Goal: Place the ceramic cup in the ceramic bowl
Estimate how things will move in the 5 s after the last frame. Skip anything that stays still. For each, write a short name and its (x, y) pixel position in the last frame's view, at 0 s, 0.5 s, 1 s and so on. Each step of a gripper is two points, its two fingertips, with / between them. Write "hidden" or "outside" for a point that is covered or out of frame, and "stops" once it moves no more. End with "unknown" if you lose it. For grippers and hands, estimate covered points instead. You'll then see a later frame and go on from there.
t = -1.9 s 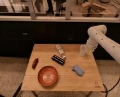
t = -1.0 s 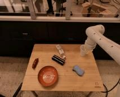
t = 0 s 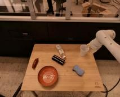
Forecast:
white cup: (84, 50) (84, 50) (84, 50) (84, 50) (84, 50) (84, 49) (84, 47) (81, 48) (78, 50) (75, 52) (72, 54)
robot's right gripper: (92, 57)/(85, 46) (91, 57)/(84, 46) (91, 57)/(83, 47) (90, 57)/(83, 47) (88, 58)/(83, 51) (85, 56)/(84, 55) (86, 53)/(85, 52) (87, 50)/(86, 49) (83, 51)/(82, 51) (79, 52)/(79, 52) (77, 53)/(76, 53)

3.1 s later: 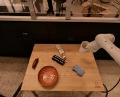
white cup: (84, 47) (81, 49) (78, 51) (75, 52) (71, 54) (68, 56) (65, 58) (62, 59) (59, 61) (56, 63) (51, 65)
robot's right gripper: (86, 53)/(85, 52) (86, 50)/(85, 49) (83, 52)/(82, 51) (79, 53)/(78, 52) (76, 54)/(75, 53) (71, 55)/(71, 54) (69, 57)/(68, 57) (65, 61)/(64, 61) (61, 66)/(61, 65) (58, 68)/(57, 68) (55, 69)/(54, 69)

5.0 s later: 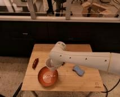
white cup: (51, 65) (51, 65) (50, 66) (50, 67) (49, 67) (48, 68) (48, 69) (47, 70) (47, 70) stops
robot's right gripper: (55, 69)/(54, 69) (52, 70)/(52, 70) (50, 71)/(50, 71) (49, 72)/(48, 72) (49, 73)/(48, 73) (49, 73)/(49, 73) (50, 74)/(49, 74) (50, 74)/(49, 74) stops

